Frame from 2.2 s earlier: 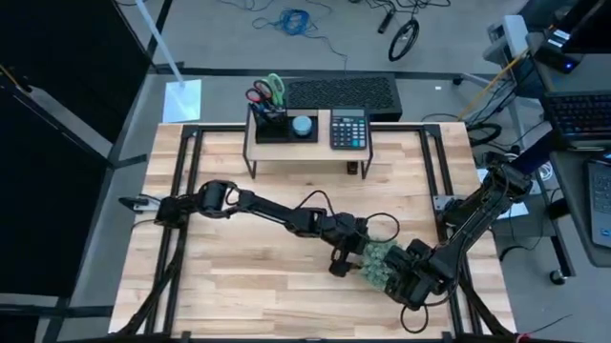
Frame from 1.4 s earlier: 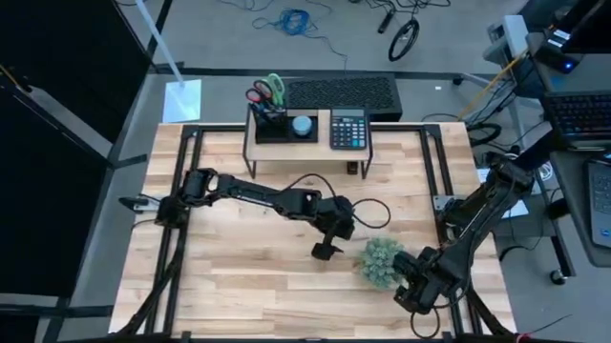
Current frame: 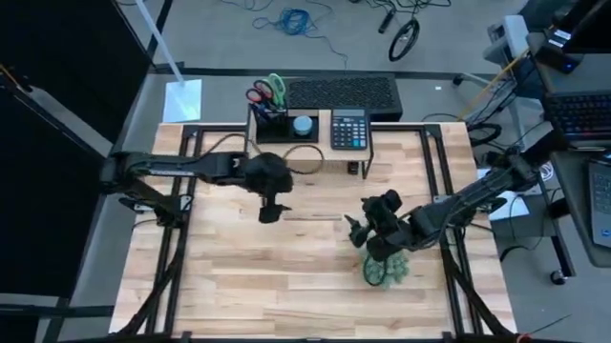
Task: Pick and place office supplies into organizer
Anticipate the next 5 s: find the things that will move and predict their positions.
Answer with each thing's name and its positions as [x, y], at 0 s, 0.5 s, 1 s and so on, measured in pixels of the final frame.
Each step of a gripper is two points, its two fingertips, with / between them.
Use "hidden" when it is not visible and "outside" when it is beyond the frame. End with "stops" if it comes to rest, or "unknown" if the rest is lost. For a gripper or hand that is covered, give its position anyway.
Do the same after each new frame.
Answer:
black stapler: [352, 156] [352, 156] [352, 156] [352, 156] [352, 156] [352, 156] [348, 158] [337, 166] [326, 178] [332, 196] [362, 207]
left gripper: [292, 209]/[292, 182] [289, 200]/[285, 175] [288, 193]/[282, 170] stops
right gripper: [344, 214]/[362, 198] [330, 200]/[348, 187] [335, 179]/[360, 172] [338, 168]/[364, 165] [340, 167]/[365, 164] [342, 166]/[364, 164] [343, 166]/[356, 163] [334, 174]/[345, 170] [325, 186]/[335, 180] [330, 203]/[341, 197] [359, 213]/[370, 209]

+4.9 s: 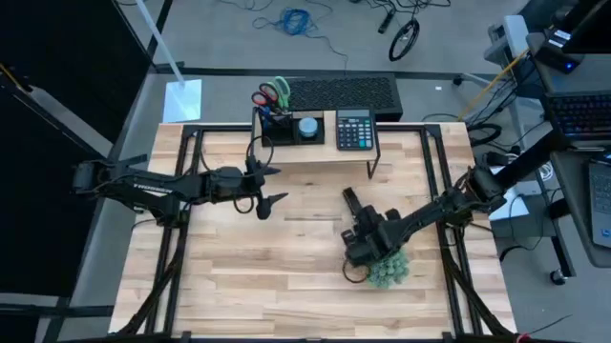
black stapler: [356, 208] [386, 202] [396, 190] [404, 178] [402, 168] [400, 160] stops
left gripper: [288, 193]/[282, 171] [288, 195]/[282, 172] [288, 195]/[282, 172] [288, 195]/[282, 173] [288, 196]/[282, 173] [288, 196]/[282, 173] [288, 196]/[282, 173] [288, 196]/[282, 173] [287, 191]/[282, 168] [274, 177]/[266, 156] [271, 180]/[263, 158]
right gripper: [353, 214]/[365, 210] [380, 209]/[392, 207] [391, 195]/[403, 194] [399, 183]/[411, 182] [396, 173]/[409, 172] [394, 166]/[407, 165] [394, 164]/[409, 165] [390, 162]/[413, 164] [369, 170]/[383, 152] [358, 123]/[359, 102] [362, 102]/[350, 91]

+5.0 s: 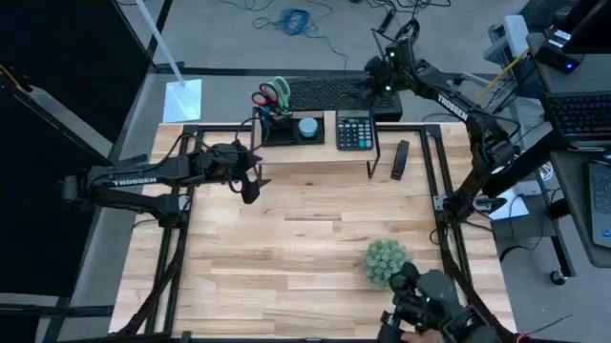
black calculator: [354, 130] [354, 130] [353, 130] [350, 131] [346, 133] [341, 142] [335, 150] [329, 177] [343, 198] [368, 203] [384, 207]
left gripper: [271, 180]/[263, 158] [271, 180]/[263, 158] [271, 180]/[263, 158] [271, 180]/[263, 158] [271, 179]/[262, 158] [270, 177]/[261, 156] [269, 175]/[260, 154] [266, 172]/[256, 151] [261, 171]/[252, 150] stops
right gripper: [362, 102]/[350, 91] [361, 113]/[351, 103] [360, 121]/[352, 112] [358, 120]/[350, 114] [354, 120]/[348, 114] [346, 127]/[340, 121] [338, 134]/[331, 127] [328, 160]/[322, 154] [340, 185]/[335, 180] [367, 192]/[363, 188] [382, 196]/[377, 191]

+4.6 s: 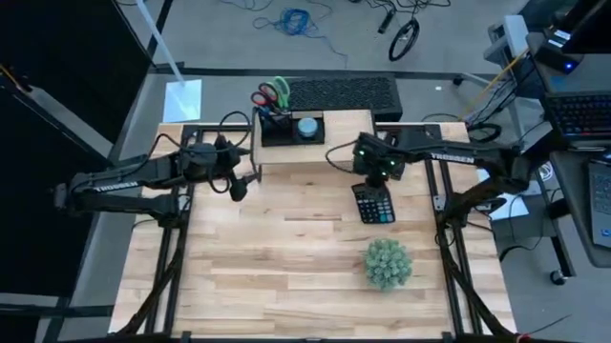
black calculator: [373, 203] [386, 208] [399, 213] [412, 218] stops
right gripper: [373, 193]/[368, 189] [384, 197]/[380, 192] [396, 200]/[391, 195] [407, 203]/[402, 198] [406, 204]/[400, 197] [405, 206]/[398, 196] [402, 199]/[396, 186] [399, 189]/[394, 174] [402, 176]/[391, 163] [408, 166]/[390, 160] [410, 161]/[390, 159]

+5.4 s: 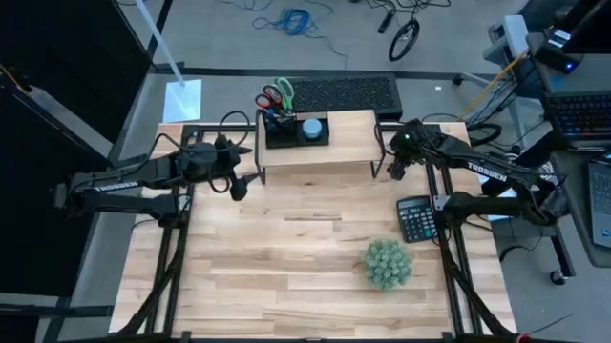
right gripper: [410, 160]/[390, 160] [410, 163]/[390, 164] [410, 162]/[390, 163] [411, 160]/[390, 161] [405, 160]/[388, 144] [377, 151]/[352, 129] [348, 134]/[326, 100] [329, 129]/[316, 98] [319, 137]/[309, 117] stops

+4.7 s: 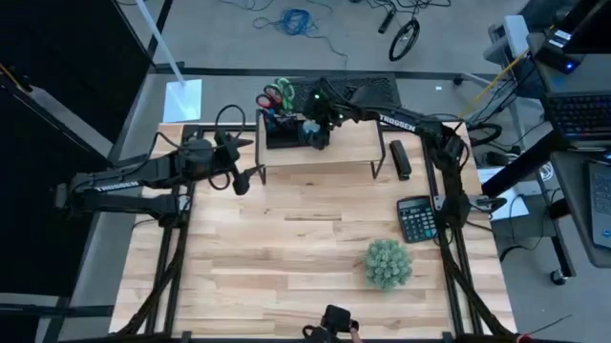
round blue container: [312, 129] [313, 129] [315, 123] [323, 117] [337, 156] hidden hidden hidden hidden [371, 221] [371, 221]
right gripper: [318, 141]/[308, 119] [317, 137]/[309, 121] [319, 131]/[311, 115] [327, 127]/[319, 110] [340, 166]/[334, 149] [349, 198]/[345, 181] [368, 221]/[366, 205] [372, 227]/[371, 211] [368, 230]/[369, 207] [349, 221]/[355, 194] [328, 184]/[327, 156]

